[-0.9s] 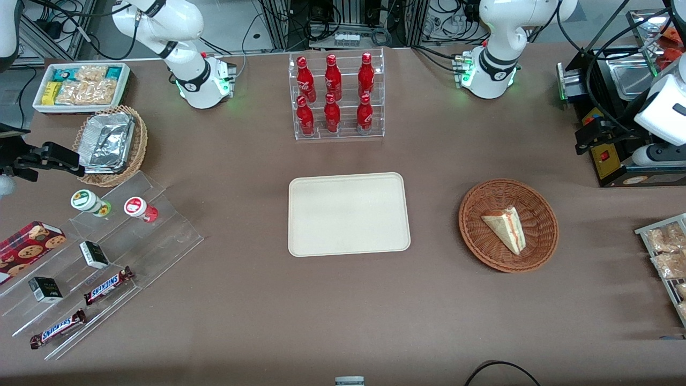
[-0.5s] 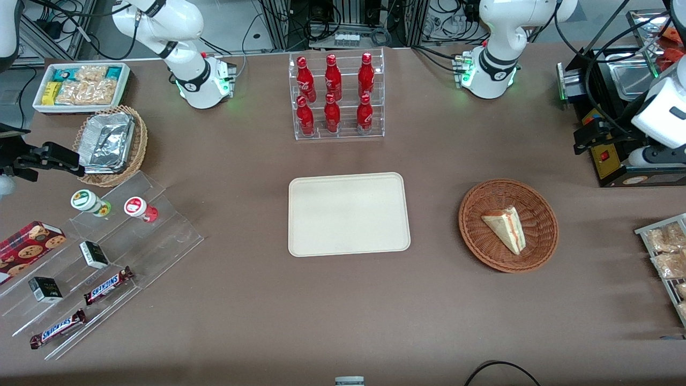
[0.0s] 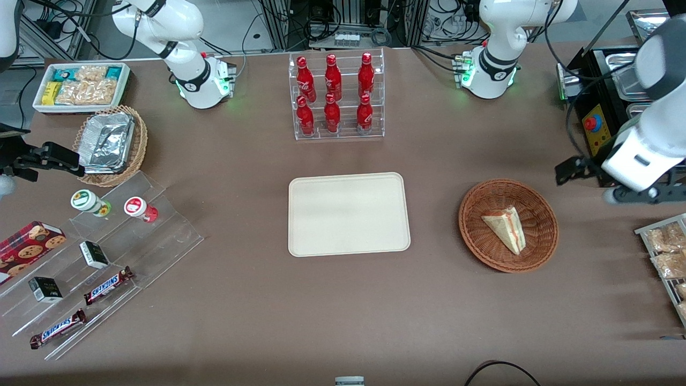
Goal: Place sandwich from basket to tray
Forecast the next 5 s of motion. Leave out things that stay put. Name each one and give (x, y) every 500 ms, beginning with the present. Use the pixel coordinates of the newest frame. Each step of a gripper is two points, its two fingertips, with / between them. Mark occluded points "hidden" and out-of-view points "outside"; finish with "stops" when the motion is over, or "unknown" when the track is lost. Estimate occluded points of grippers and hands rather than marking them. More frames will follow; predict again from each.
triangular sandwich: (507, 228) (507, 228) (507, 228) (507, 228) (508, 228) (511, 227) (514, 227) (486, 223) (417, 216) (377, 213) (353, 208)
gripper: (559, 182)/(601, 180) (532, 211)/(565, 200) (511, 224)/(539, 211) (500, 223)/(526, 211) (495, 224)/(520, 212) (501, 223)/(513, 217) (517, 220)/(522, 218) (491, 209)/(497, 208) (410, 195)/(416, 195) (369, 195)/(374, 195) (347, 192)/(351, 192)

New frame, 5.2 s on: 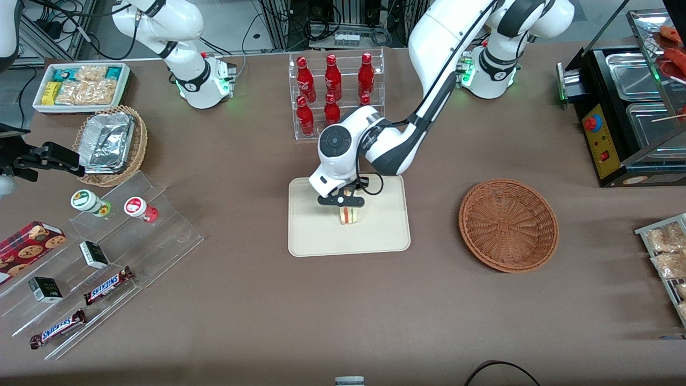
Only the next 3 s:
gripper: (346, 190)/(351, 191) (340, 194)/(356, 194) (352, 196)/(385, 191) (421, 175)/(461, 167) (493, 166)/(538, 158) (565, 141)/(612, 137) (568, 139)/(616, 139)

